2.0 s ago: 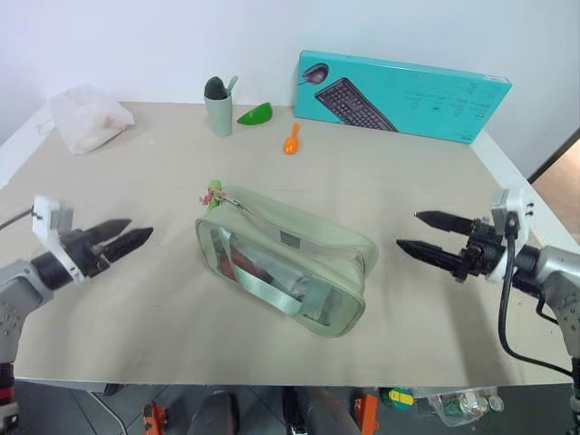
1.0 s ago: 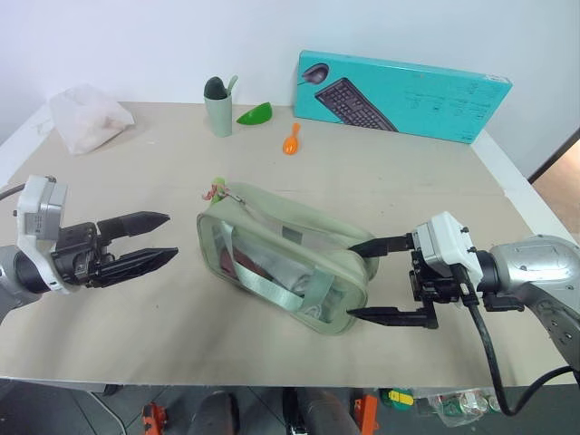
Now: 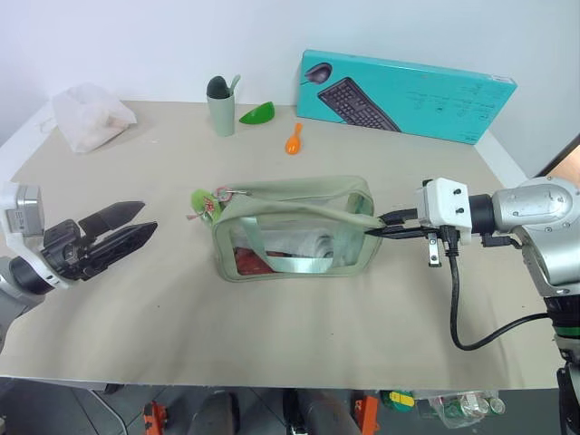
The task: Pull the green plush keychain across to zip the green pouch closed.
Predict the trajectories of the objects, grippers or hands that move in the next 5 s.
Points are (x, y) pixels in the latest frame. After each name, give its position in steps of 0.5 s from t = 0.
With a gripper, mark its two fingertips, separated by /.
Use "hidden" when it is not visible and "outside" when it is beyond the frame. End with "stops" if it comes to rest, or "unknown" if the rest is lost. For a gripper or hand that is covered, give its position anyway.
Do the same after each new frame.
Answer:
green plush keychain: (207, 206) (207, 207) (209, 207) (210, 207) (210, 207) (209, 208) (209, 207) (209, 207) (223, 200) (257, 182) (261, 180)
left gripper: (145, 203)/(158, 223) (158, 204)/(171, 220) (174, 203)/(188, 217) (176, 198)/(187, 213) (175, 197)/(189, 210) (174, 197)/(191, 208) (191, 203)/(202, 212) (204, 209)/(209, 215) (218, 204)/(223, 210) (242, 186)/(252, 197) (213, 155)/(226, 169)
right gripper: (371, 222)/(364, 233) (371, 205)/(366, 236) (372, 183)/(371, 235) (377, 199)/(374, 237) (375, 215)/(371, 238) (373, 231)/(368, 239) stops

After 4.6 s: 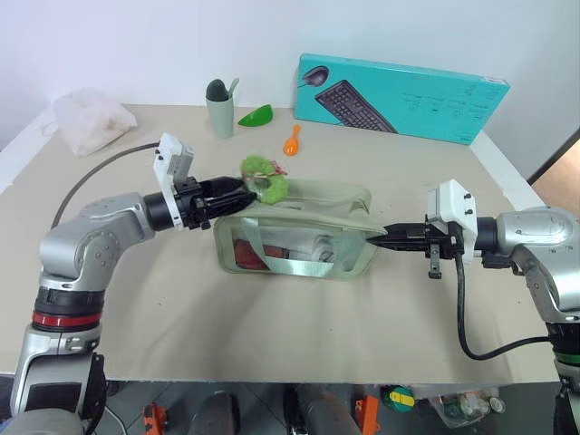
green plush keychain: (264, 179) (260, 180) (262, 180) (263, 180) (259, 182) (261, 183) (261, 184) (262, 184) (313, 168) hidden hidden
left gripper: (246, 182)/(257, 195) (205, 148)/(218, 163) (211, 227)/(224, 250) (228, 220)/(232, 224) (227, 223)/(231, 227) (228, 226)/(233, 229) (228, 227)/(232, 232) (228, 228)/(232, 232) (231, 228)/(236, 232) (228, 223)/(235, 230) (226, 218)/(234, 228)
right gripper: (372, 233)/(366, 240) (371, 233)/(364, 241) (371, 233)/(365, 240) (371, 233)/(364, 241) (375, 208)/(370, 241) (310, 160)/(307, 207) (272, 161)/(276, 208) (257, 180)/(257, 195) (308, 162)/(306, 173) (338, 195)/(335, 210) (368, 228)/(364, 247)

